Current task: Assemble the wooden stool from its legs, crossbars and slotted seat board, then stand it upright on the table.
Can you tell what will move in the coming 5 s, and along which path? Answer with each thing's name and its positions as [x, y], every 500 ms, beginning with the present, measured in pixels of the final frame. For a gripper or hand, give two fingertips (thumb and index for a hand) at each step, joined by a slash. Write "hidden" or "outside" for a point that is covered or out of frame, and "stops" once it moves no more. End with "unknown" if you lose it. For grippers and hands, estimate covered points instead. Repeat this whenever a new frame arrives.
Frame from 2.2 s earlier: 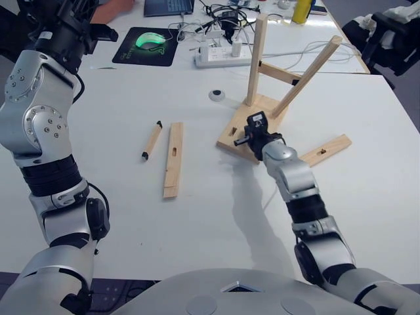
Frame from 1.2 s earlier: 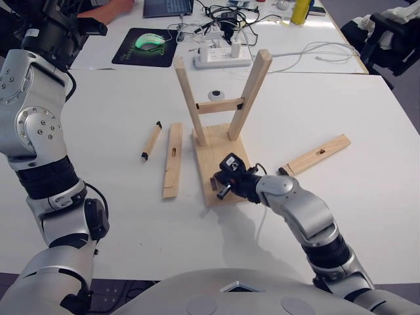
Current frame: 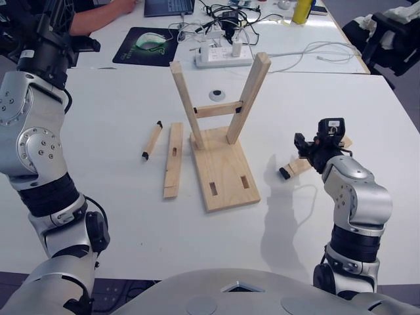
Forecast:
black-tipped slotted wooden leg: [316, 156] [316, 156] [312, 155] [300, 154] [285, 152] [286, 148] [287, 148] [287, 147] [285, 149] [277, 160] [275, 161]
left gripper: [70, 0]/[62, 0] [79, 1]/[71, 2] [79, 1]/[71, 1] [74, 0]/[66, 1] [74, 1]/[66, 2] [70, 6]/[62, 7] [72, 49]/[64, 51] [98, 50]/[90, 51] [92, 55]/[83, 56] [95, 94]/[84, 95] [131, 121]/[113, 122]
right gripper: [297, 135]/[320, 135] [305, 146]/[330, 146] [291, 159]/[314, 157] [278, 170]/[299, 164] [267, 181]/[286, 170] [277, 184]/[299, 172] [281, 157]/[309, 149] [284, 161]/[305, 160] [282, 170]/[299, 169] [276, 183]/[296, 180] [273, 160]/[298, 157]
human hand: [135, 1]/[142, 1] [135, 1]/[142, 1] [137, 2]/[144, 1] [137, 2]/[144, 2] [135, 1]/[140, 2] [123, 0]/[128, 1] outside outside outside outside outside

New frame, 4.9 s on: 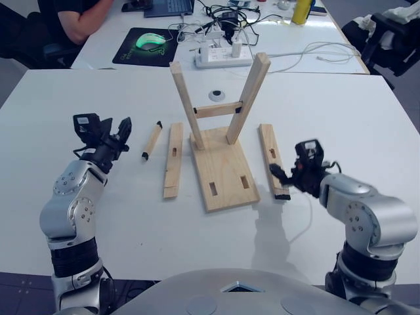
short wooden crossbar with black ends: [152, 140] [152, 140] [152, 140] [136, 115] hidden [198, 7] [238, 27] [240, 40] [249, 77] [258, 114] [282, 131]
left gripper: [129, 118]/[110, 119] [139, 134]/[126, 133] [150, 149]/[141, 147] [136, 125]/[127, 125] [102, 0]/[87, 0] [193, 11]/[181, 10] [222, 54]/[211, 53] [219, 62]/[209, 61] [199, 76]/[190, 72] [179, 89]/[171, 84] [175, 102]/[167, 96]
right gripper: [271, 165]/[297, 162] [280, 139]/[305, 139] [288, 113]/[312, 116] [317, 64]/[350, 68] [262, 6]/[287, 9] [276, 0]/[262, 1] [264, 0]/[253, 3] [259, 8]/[254, 11] [260, 49]/[260, 49] [260, 90]/[266, 86] [281, 112]/[291, 107]

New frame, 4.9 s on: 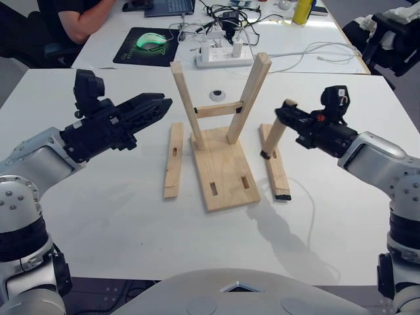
black-tipped slotted wooden leg: [275, 161] [275, 161] [275, 161] [275, 161] [273, 161] [274, 166] [276, 170] stops
short wooden crossbar with black ends: [278, 130] [297, 136] [299, 132] [295, 134] [292, 139] [287, 144] [287, 151] stops
left gripper: [172, 101]/[164, 95] [188, 103]/[180, 98] [197, 104]/[190, 99] [199, 104]/[192, 99] [199, 103]/[191, 98] [199, 105]/[192, 100] [201, 107]/[193, 101] [200, 106]/[193, 101] [200, 108]/[193, 103] [197, 110]/[189, 106] [192, 109]/[184, 104]
right gripper: [276, 110]/[285, 104] [305, 119]/[314, 117] [309, 117]/[318, 116] [304, 117]/[314, 117] [300, 123]/[309, 122] [291, 129]/[299, 129] [288, 137]/[296, 137] [286, 137]/[295, 137] [279, 144]/[294, 144] [282, 114]/[307, 111] [295, 66]/[311, 63]

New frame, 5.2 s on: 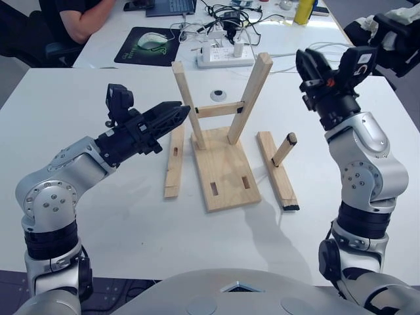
right gripper: [299, 50]/[308, 49] [291, 68]/[298, 68] [299, 50]/[306, 51] [312, 28]/[319, 30] [280, 98]/[286, 99] [314, 18]/[322, 19] [309, 45]/[316, 46] [310, 46]/[316, 48] [312, 47]/[319, 49] [299, 72]/[306, 73] [292, 71]/[298, 73]

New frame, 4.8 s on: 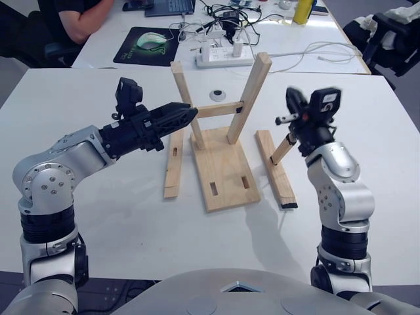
black-tipped slotted wooden leg: [275, 168] [276, 167] [274, 166] [275, 167] [275, 167] [275, 165] [296, 152] [290, 118] [277, 79] [260, 76] [241, 96]
short wooden crossbar with black ends: [283, 149] [287, 147] [283, 146] [284, 147] [286, 147] [288, 145] [311, 132] [323, 96] [331, 55] [322, 50] [301, 71]
left gripper: [198, 110]/[190, 105] [196, 110]/[188, 105] [180, 112]/[171, 108] [175, 117]/[167, 113] [183, 111]/[175, 106] [171, 99]/[161, 92] [164, 85]/[148, 80] [180, 71]/[161, 67] [201, 56]/[180, 53] [215, 54]/[195, 52] [223, 61]/[209, 61]
right gripper: [288, 88]/[295, 89] [297, 47]/[304, 48] [321, 132]/[334, 129] [281, 174]/[300, 164] [272, 178]/[291, 172] [272, 174]/[289, 169] [291, 159]/[308, 156] [289, 133]/[305, 130] [280, 105]/[296, 102] [267, 107]/[282, 102] [251, 129]/[263, 119]

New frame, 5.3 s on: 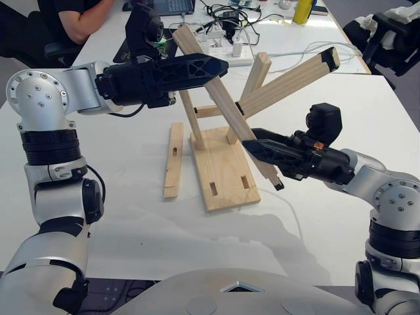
wooden stool seat with two legs: [224, 142] [224, 142] [224, 142] [224, 142] [224, 142] [224, 142] [223, 139] [223, 138] [223, 138] [224, 136] [224, 133]
black-tipped slotted wooden leg: [229, 108] [228, 112] [223, 115] [206, 117] [200, 132] [194, 135] [184, 136] [187, 142] [186, 145] stops
short wooden crossbar with black ends: [288, 83] [286, 87] [278, 91] [254, 100] [246, 122] [236, 131] [223, 132] [226, 137] [225, 140] stops
left gripper: [228, 64]/[217, 66] [226, 75]/[215, 73] [222, 84]/[212, 80] [208, 94]/[203, 87] [206, 117]/[201, 105] [202, 128]/[198, 112] [193, 133]/[188, 117] [196, 138]/[191, 122] [194, 142]/[190, 126] [194, 144]/[189, 127] [193, 146]/[188, 129]
right gripper: [242, 143]/[252, 129] [242, 146]/[251, 132] [243, 153]/[250, 137] [248, 174]/[252, 154] [244, 192]/[250, 167] [236, 206]/[239, 182] [231, 202]/[236, 179] [231, 200]/[236, 178] [231, 200]/[235, 178] [230, 198]/[235, 176] [229, 196]/[235, 175]

